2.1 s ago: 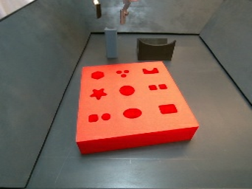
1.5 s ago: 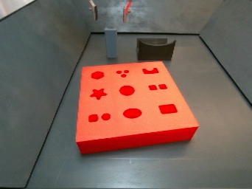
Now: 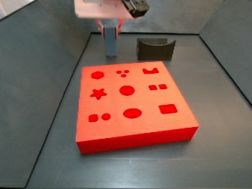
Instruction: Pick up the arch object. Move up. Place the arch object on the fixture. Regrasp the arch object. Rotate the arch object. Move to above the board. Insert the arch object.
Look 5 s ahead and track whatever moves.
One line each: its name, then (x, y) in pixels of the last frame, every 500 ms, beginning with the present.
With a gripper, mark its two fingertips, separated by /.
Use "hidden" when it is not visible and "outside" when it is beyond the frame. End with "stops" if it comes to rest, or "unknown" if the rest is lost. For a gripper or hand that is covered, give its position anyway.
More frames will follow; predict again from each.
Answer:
blue-gray arch block: (111, 41) (108, 18) hidden hidden hidden hidden hidden hidden (137, 3) (147, 12) (159, 24)
gripper: (117, 39)/(106, 39) (115, 15)/(104, 15) outside outside outside outside outside outside outside (159, 1)/(142, 1) (170, 20)/(153, 21)

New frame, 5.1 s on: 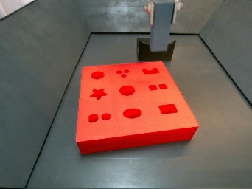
blue-gray arch block: (162, 26) (163, 36) (157, 41) (160, 44) (163, 47) (159, 50) (156, 52) (154, 52) (153, 52) (152, 53) (151, 58)
gripper: (171, 24)/(154, 25) (169, 34)/(154, 36) (165, 38)/(151, 40) (167, 41)/(153, 44) (170, 44)/(156, 47) (167, 47)/(153, 50) (164, 50)/(150, 52) (162, 49)/(148, 52) (161, 52)/(146, 54) (160, 52)/(146, 54) (158, 59)/(144, 60)

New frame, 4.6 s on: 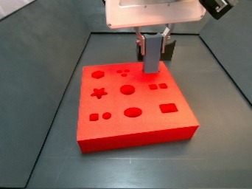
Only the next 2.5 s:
blue-gray arch block: (152, 53) (150, 59) (149, 64) (149, 65) stops
gripper: (160, 53)/(146, 54) (158, 59)/(144, 61) (157, 63)/(143, 65) (157, 64)/(143, 65) (155, 65)/(142, 66) (155, 66)/(141, 67)

